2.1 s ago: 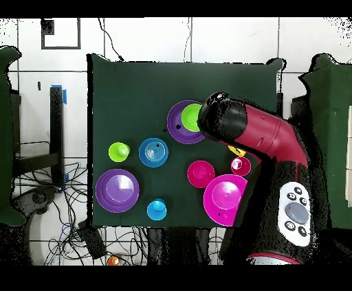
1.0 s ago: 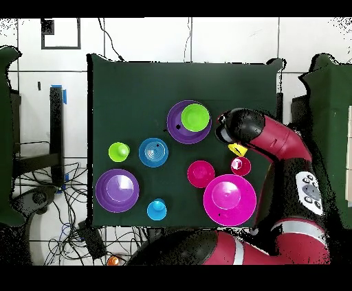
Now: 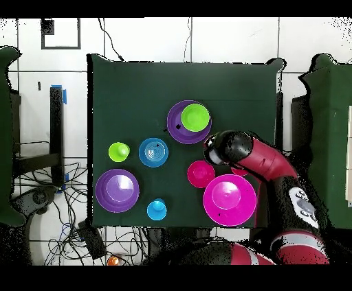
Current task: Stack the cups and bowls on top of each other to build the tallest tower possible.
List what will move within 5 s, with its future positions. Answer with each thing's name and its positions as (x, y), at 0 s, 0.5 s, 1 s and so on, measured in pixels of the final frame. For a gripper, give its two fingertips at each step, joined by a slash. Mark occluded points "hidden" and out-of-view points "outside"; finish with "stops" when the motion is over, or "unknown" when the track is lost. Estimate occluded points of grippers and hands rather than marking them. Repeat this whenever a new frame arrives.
large pink bowl: (230, 200) (230, 200) (229, 199) (232, 197) (236, 195) (240, 192) (241, 193) (241, 199) (243, 200) (244, 200) (245, 194)
gripper: (212, 147)/(219, 155) (219, 162)/(226, 170) (226, 167)/(233, 175) (225, 169)/(233, 175) (221, 171)/(228, 177) (222, 172)/(229, 177) (222, 172)/(229, 178) (229, 181)/(229, 181) (230, 181)/(230, 181) (228, 182)/(228, 182) (222, 184)/(222, 184)

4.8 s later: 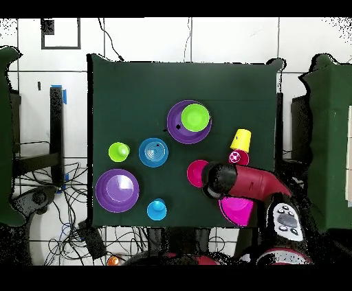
large pink bowl: (244, 199) (245, 187) (252, 167) (254, 144) (238, 133) (225, 123) (210, 120) (208, 118) (220, 116) (229, 115) (229, 115)
gripper: (224, 185)/(224, 185) (223, 176)/(223, 176) (228, 157)/(228, 157) (229, 132)/(229, 132) (220, 113)/(220, 113) (208, 106)/(208, 106) (196, 103)/(196, 103) (190, 99)/(191, 100) (186, 96)/(194, 103) stops

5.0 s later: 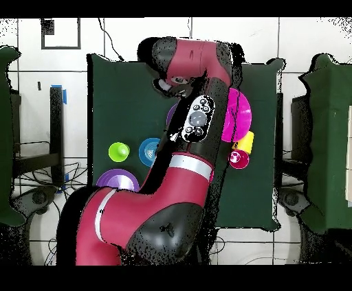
gripper: (187, 95)/(195, 102) (191, 100)/(199, 108) (222, 111)/(229, 121) (276, 126)/(281, 137) (284, 145)/(288, 154) (251, 140)/(258, 148) (229, 135)/(238, 141) (231, 131)/(240, 137) (236, 133)/(245, 139) (227, 133)/(236, 139) (218, 128)/(227, 133)

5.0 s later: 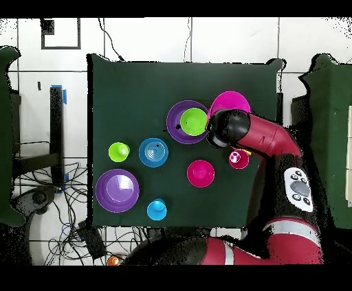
yellow cup: (245, 144) (245, 144) (245, 144) (246, 144) (246, 144) (248, 146) (250, 147) (252, 148) stops
gripper: (217, 127)/(227, 133) (217, 123)/(227, 129) (216, 117)/(226, 122) (212, 109)/(223, 116) (214, 109)/(224, 115) (217, 111)/(227, 117) (215, 113)/(224, 119) (214, 105)/(224, 112) (220, 103)/(230, 110) (224, 105)/(234, 112) (214, 104)/(223, 110)

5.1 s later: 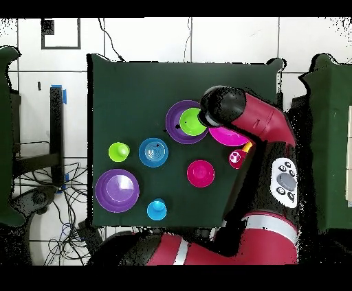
gripper: (215, 104)/(224, 111) (209, 101)/(219, 108) (209, 105)/(218, 112) (205, 112)/(214, 118) (204, 109)/(211, 115) (211, 114)/(211, 114) (212, 114)/(212, 114) (211, 112)/(219, 118) (211, 112)/(219, 118) (213, 109)/(221, 116) (216, 110)/(224, 117)

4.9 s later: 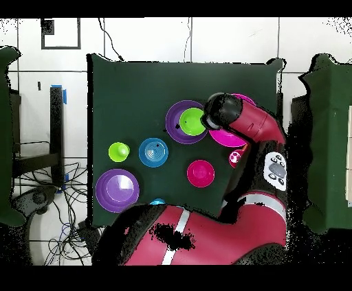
large pink bowl: (235, 120) (234, 120) (234, 120) (234, 120) (234, 120) (238, 122) (242, 123) (246, 125) (233, 133) (228, 122) (217, 113)
yellow cup: (253, 149) (253, 149) hidden hidden hidden hidden hidden hidden (255, 149) (249, 145) (245, 141)
gripper: (215, 110)/(224, 116) (216, 108)/(225, 115) (213, 99)/(222, 105) (209, 94)/(218, 100) (209, 100)/(217, 107) (220, 107)/(221, 108) (226, 105)/(226, 106) (226, 111)/(226, 111) (214, 116)/(214, 116) (208, 103)/(208, 103) (194, 91)/(194, 91)

